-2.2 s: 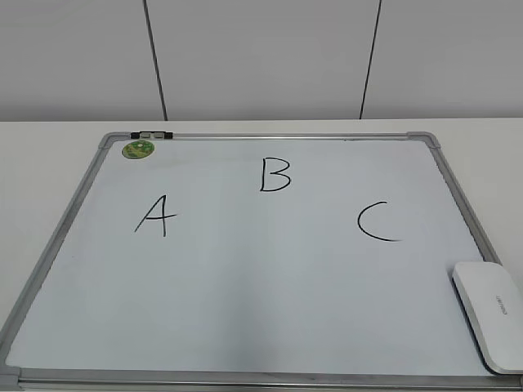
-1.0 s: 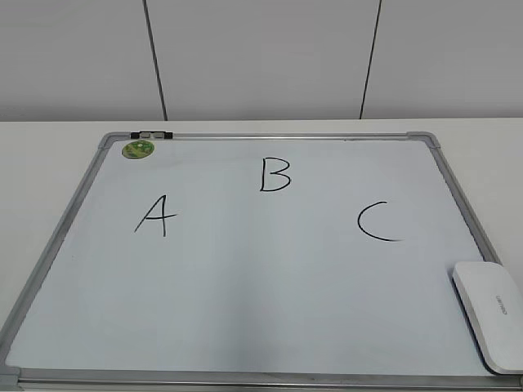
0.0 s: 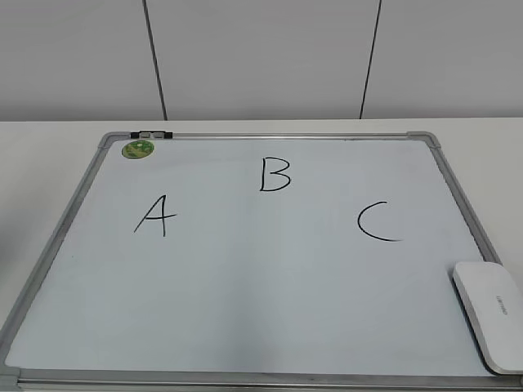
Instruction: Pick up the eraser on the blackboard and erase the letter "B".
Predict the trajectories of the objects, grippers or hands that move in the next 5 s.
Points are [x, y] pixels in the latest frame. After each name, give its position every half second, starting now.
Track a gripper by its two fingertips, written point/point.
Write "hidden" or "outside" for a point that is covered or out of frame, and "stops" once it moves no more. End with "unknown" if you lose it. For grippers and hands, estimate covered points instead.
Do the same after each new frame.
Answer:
left gripper: outside outside [8, 210]/[58, 211] [25, 216]/[64, 216] [34, 220]/[67, 219] [37, 221]/[67, 220] [41, 222]/[66, 220] [51, 229]/[67, 227] [60, 230]/[66, 228] stops

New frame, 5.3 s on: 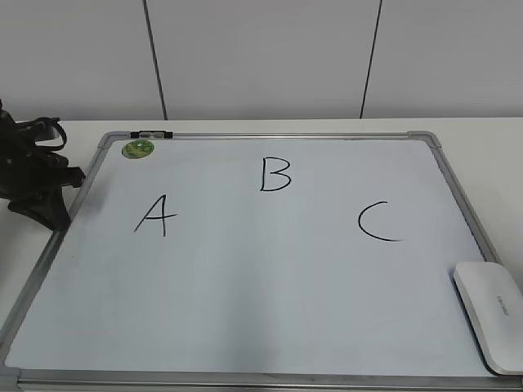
white eraser: [494, 317] [494, 317] [494, 317] [494, 317] [494, 317] [494, 317] [494, 317] [494, 315] [493, 262] [438, 186] [380, 156]
right gripper: outside outside outside [502, 306]/[521, 303] [478, 305]/[521, 303] [471, 319]/[521, 314] [471, 320]/[521, 314] [470, 317]/[521, 309] [468, 264]/[521, 254] [407, 189]/[467, 178] [353, 157]/[408, 147]

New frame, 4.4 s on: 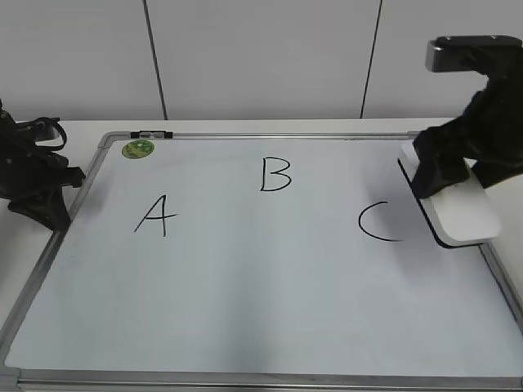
white eraser: [449, 193] [394, 157] [325, 158] [313, 167] [309, 169] [305, 166] [295, 169] [282, 173] [280, 174] [311, 165] [308, 167]
right gripper: [418, 197]/[479, 185] [365, 158]/[422, 148] [303, 160]/[350, 150] [294, 169]/[335, 159] [289, 172]/[329, 162] [287, 169]/[326, 158] [276, 172]/[315, 160] [263, 176]/[303, 163] [261, 177]/[301, 164] [292, 167]/[332, 155] [288, 169]/[328, 156]

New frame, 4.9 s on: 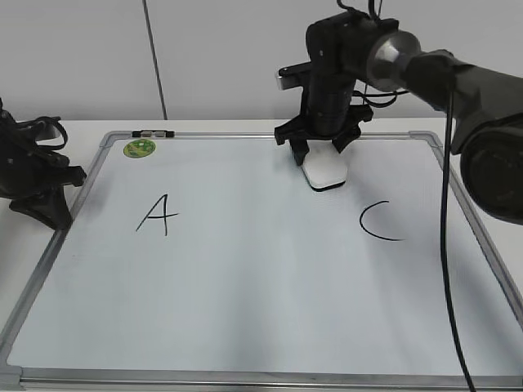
white eraser: [319, 163] [257, 181] [258, 124] [294, 110] [391, 157] [456, 191] [490, 214] [476, 218] [463, 222] stops
right gripper: [298, 165]/[338, 153] [237, 185]/[276, 168] [234, 128]/[279, 111] [268, 117]/[316, 96] [363, 167]/[413, 140] [426, 196]/[482, 180] [459, 213]/[519, 208] [449, 218]/[505, 213] [438, 223]/[492, 219] [430, 224]/[492, 221] [442, 170]/[505, 169]

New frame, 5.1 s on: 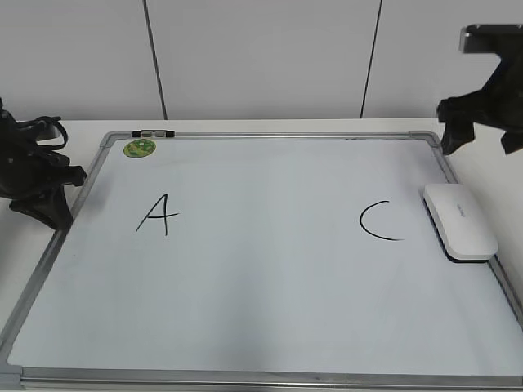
left gripper: [61, 229]/[69, 227] [42, 168]/[80, 163] outside outside outside outside outside outside outside outside outside
right gripper: [446, 154]/[508, 153] [487, 102]/[521, 101] outside outside outside outside outside outside outside outside outside

